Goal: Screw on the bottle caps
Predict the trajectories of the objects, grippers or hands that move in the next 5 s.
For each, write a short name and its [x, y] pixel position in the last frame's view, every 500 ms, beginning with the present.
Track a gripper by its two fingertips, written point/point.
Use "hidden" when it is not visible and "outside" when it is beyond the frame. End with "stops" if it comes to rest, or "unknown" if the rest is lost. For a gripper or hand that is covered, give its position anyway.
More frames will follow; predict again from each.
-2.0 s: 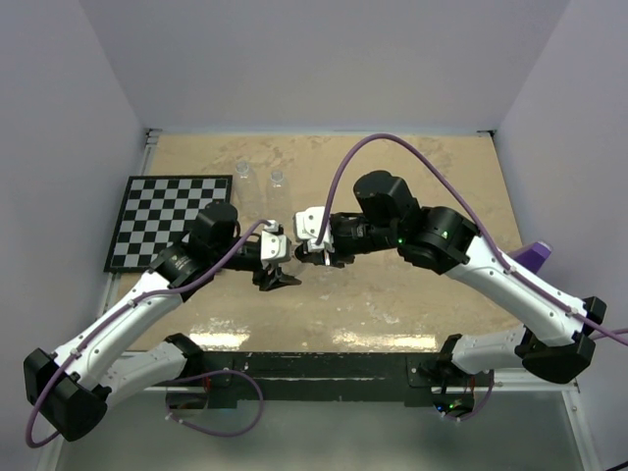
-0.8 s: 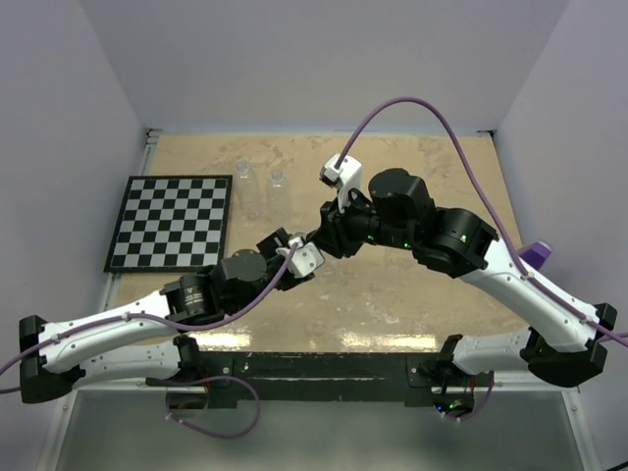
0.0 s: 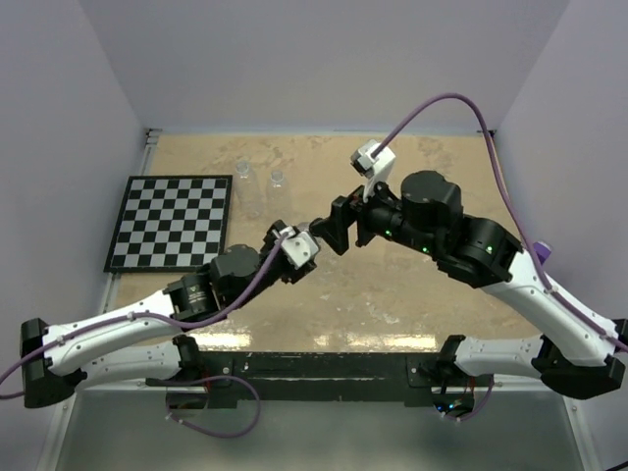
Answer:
small bottle with dark label: [302, 240] [310, 258] [314, 267] [314, 269] [314, 263] [314, 256] [309, 240] [311, 227] [303, 224] [307, 249] [309, 258]
black bottle cap: [317, 227] [319, 251] [324, 263] [324, 265] [324, 258] [325, 248] [320, 227] [321, 211] [309, 206] [314, 234] [316, 245]
robot's left gripper: [301, 229]/[317, 250] [316, 253]/[321, 279] [328, 263]/[328, 290] [330, 264]/[329, 292] [327, 255]/[329, 283] [321, 240]/[333, 266] [309, 225]/[329, 244] [301, 218]/[323, 231] [304, 211]/[319, 230] [324, 249]/[325, 274] [328, 256]/[325, 282]
robot's right gripper: [314, 224]/[339, 202] [340, 262]/[349, 218] [325, 274]/[324, 246] [321, 273]/[319, 255] [318, 265]/[318, 249] [318, 251]/[320, 235] [314, 230]/[321, 218] [315, 213]/[325, 207] [332, 222]/[354, 194] [323, 249]/[330, 212] [313, 259]/[312, 229]

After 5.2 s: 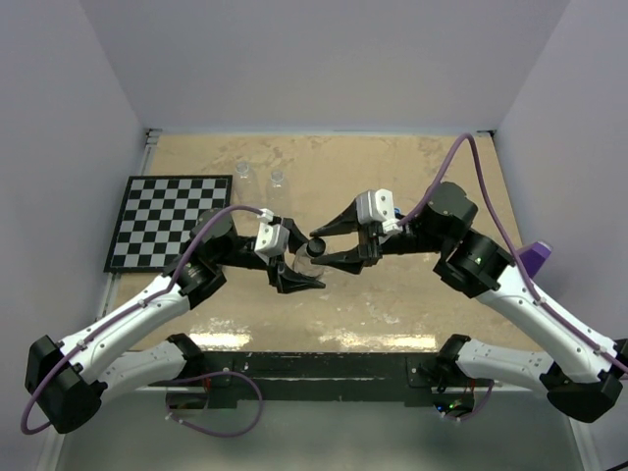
small bottle with dark label: [309, 259] [309, 243] [308, 223] [309, 217] [306, 227] [311, 243] [312, 244] [316, 236] [323, 221] [323, 222] [315, 241]
black bottle cap: [316, 246] [315, 228] [314, 206] [315, 199] [311, 209] [317, 226] [318, 228] [320, 219] [328, 202] [329, 205] [319, 224]
robot's left gripper: [328, 257]/[325, 283] [328, 253]/[326, 279] [307, 213]/[322, 232] [303, 212]/[322, 227] [318, 222]/[326, 245] [328, 240]/[329, 264] [329, 242]/[329, 267] [329, 233]/[334, 257] [322, 212]/[341, 228] [316, 214]/[332, 232] [328, 236]/[334, 260]
robot's right gripper: [311, 258]/[311, 234] [310, 248]/[310, 233] [305, 200]/[312, 191] [310, 198]/[320, 189] [317, 222]/[327, 195] [316, 238]/[319, 210] [314, 237]/[315, 219] [315, 226]/[316, 216] [323, 200]/[329, 193] [326, 208]/[342, 190] [323, 237]/[329, 206]

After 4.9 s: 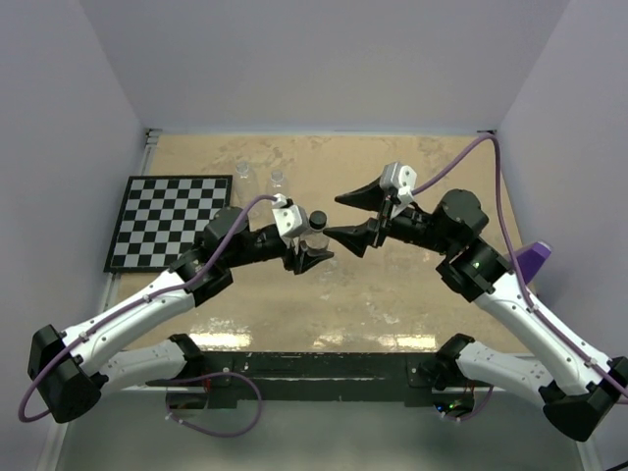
small bottle with dark label: [314, 235] [318, 245] [320, 238] [321, 230] [315, 230] [307, 233] [305, 236] [309, 241] [312, 246] [316, 248] [320, 245]
black bottle cap: [318, 219] [323, 229] [324, 221] [326, 213] [319, 213] [310, 216] [308, 220] [312, 225] [317, 231] [320, 233] [322, 230]
robot's left gripper: [325, 229]/[333, 252] [334, 246]/[336, 270] [335, 245]/[337, 270] [330, 231]/[339, 254] [316, 215]/[335, 231] [299, 214]/[314, 231] [324, 241]/[327, 265] [328, 245]/[328, 269] [328, 247]/[327, 272] [329, 248]/[328, 272] [327, 231]/[337, 254]
robot's right gripper: [325, 228]/[336, 198] [319, 245]/[320, 218] [317, 238]/[317, 229] [318, 224]/[320, 212] [313, 200]/[321, 193] [330, 204]/[346, 186] [318, 240]/[321, 212] [317, 244]/[315, 220] [315, 240]/[314, 222] [314, 237]/[313, 228] [315, 226]/[317, 214]

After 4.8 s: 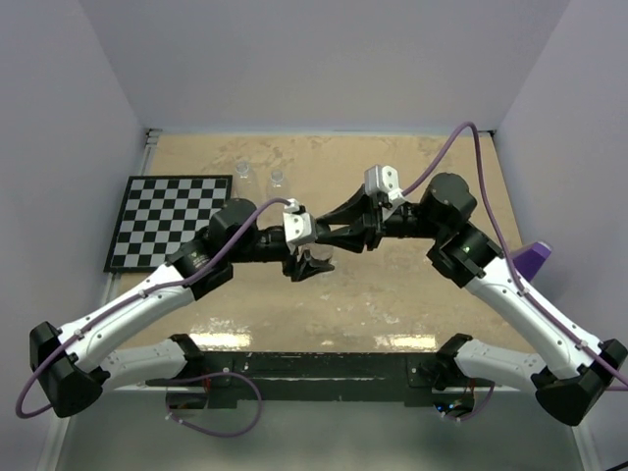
small bottle with dark label: [320, 245] hidden hidden [322, 236] [328, 205] [336, 190] [338, 186] [339, 185] [339, 185] hidden hidden
black bottle cap: [322, 230] hidden hidden hidden hidden hidden hidden hidden [341, 170] hidden hidden
robot's left gripper: [330, 241]/[334, 266] [313, 218]/[331, 236] [312, 218]/[329, 237] [319, 226]/[333, 247] [277, 213]/[304, 241] [211, 211]/[247, 225] [198, 206]/[237, 217] [199, 208]/[237, 218] [195, 207]/[234, 217] [189, 208]/[230, 216] [188, 208]/[229, 217]
robot's right gripper: [315, 234]/[316, 221] [319, 209]/[325, 200] [317, 216]/[331, 195] [308, 222]/[314, 209] [325, 181]/[334, 174] [335, 175]/[344, 172] [333, 167]/[342, 164] [329, 172]/[348, 166] [336, 159]/[365, 151] [286, 163]/[312, 146] [269, 180]/[287, 165]

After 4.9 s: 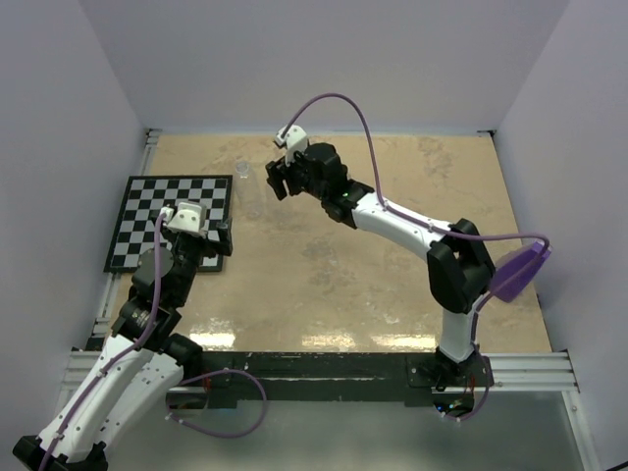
clear plastic bottle: [279, 196] [279, 199] [287, 209] [296, 229] [297, 248] [294, 249] [290, 239] [283, 225] [276, 219] stops
robot's left gripper: [188, 208]/[229, 217] [191, 208]/[232, 217] [228, 207]/[261, 231] [273, 226]/[289, 262] [294, 233]/[302, 271] [298, 242]/[302, 272] [294, 238]/[299, 264] [271, 227]/[285, 247] [262, 222]/[277, 241] stops
robot's right gripper: [270, 179]/[289, 164] [271, 177]/[278, 171] [282, 187]/[290, 179] [303, 221]/[308, 209] [304, 241]/[307, 229] [306, 242]/[308, 229] [307, 243]/[314, 216] [357, 181]/[389, 171] [400, 208]/[427, 206] [402, 218]/[420, 216] [406, 220]/[417, 219]

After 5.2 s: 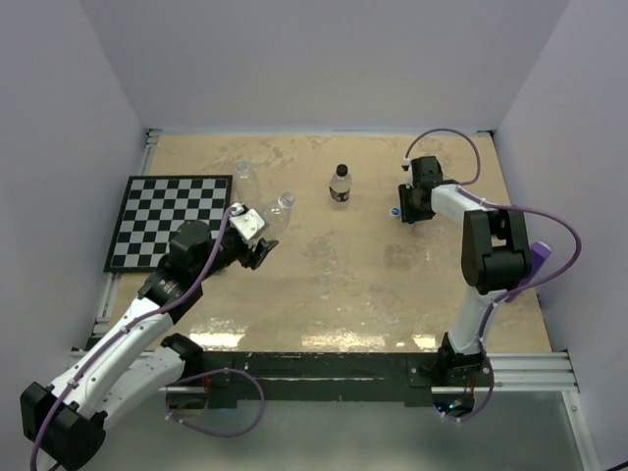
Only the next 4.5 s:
clear plastic bottle: [275, 218] [279, 221] [287, 234] [291, 247] [290, 250] [289, 253] [288, 256] [286, 257] [288, 256] [295, 246]
blue and white bottle cap: hidden hidden [371, 196] [350, 220] [337, 230] [324, 239] [314, 247] [312, 249] [313, 247] [317, 233]
robot's left gripper: [261, 222]/[277, 240] [265, 224]/[279, 243] [276, 237]/[286, 257] [282, 247]/[290, 269] [287, 250]/[292, 274] [286, 251]/[292, 274] [286, 252]/[291, 275] [284, 256]/[290, 279] [285, 256]/[292, 278] [287, 242]/[298, 263]
robot's right gripper: [406, 220]/[416, 219] [407, 215]/[416, 214] [371, 197]/[380, 191] [348, 226]/[352, 216] [326, 244]/[328, 232] [320, 249]/[322, 237] [320, 248]/[321, 236] [317, 252]/[317, 240] [315, 248]/[318, 238] [319, 231]/[324, 224]

